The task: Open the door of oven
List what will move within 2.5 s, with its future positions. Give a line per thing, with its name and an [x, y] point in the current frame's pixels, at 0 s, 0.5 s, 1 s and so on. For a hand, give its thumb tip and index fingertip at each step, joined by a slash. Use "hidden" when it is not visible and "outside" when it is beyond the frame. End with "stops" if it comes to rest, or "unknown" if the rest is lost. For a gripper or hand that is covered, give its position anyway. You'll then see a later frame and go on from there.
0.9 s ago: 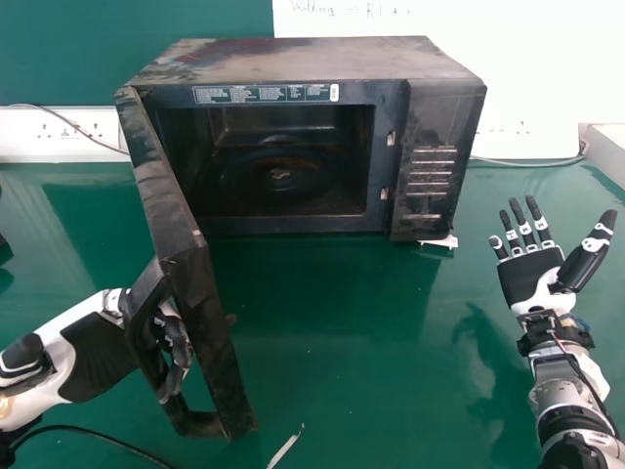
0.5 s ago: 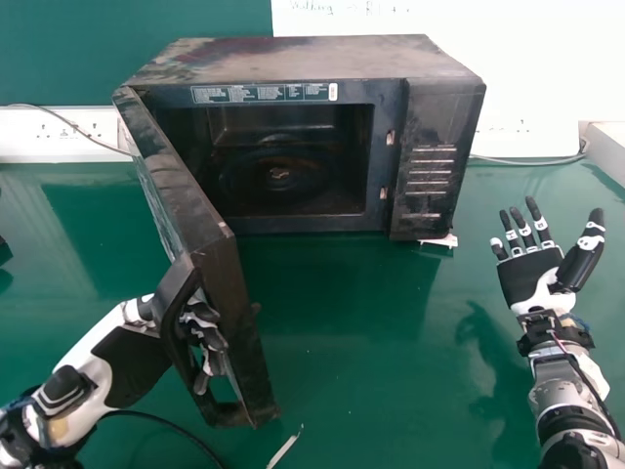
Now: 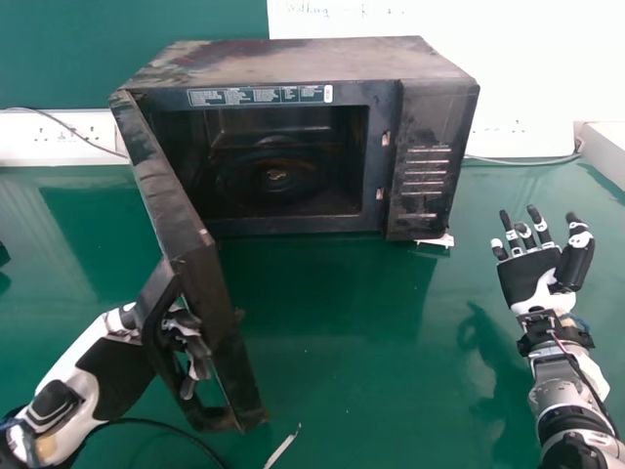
black microwave oven door: [187, 257] [152, 269] [87, 285] [55, 287] [45, 283] [40, 277]
left robot hand: [183, 306]/[207, 356] [129, 323]/[153, 376] outside outside outside outside
right robot hand: [570, 214]/[530, 206] [565, 216]/[530, 206] [566, 215]/[530, 208] [604, 213]/[529, 202] [587, 213]/[533, 213] [567, 216]/[533, 214]

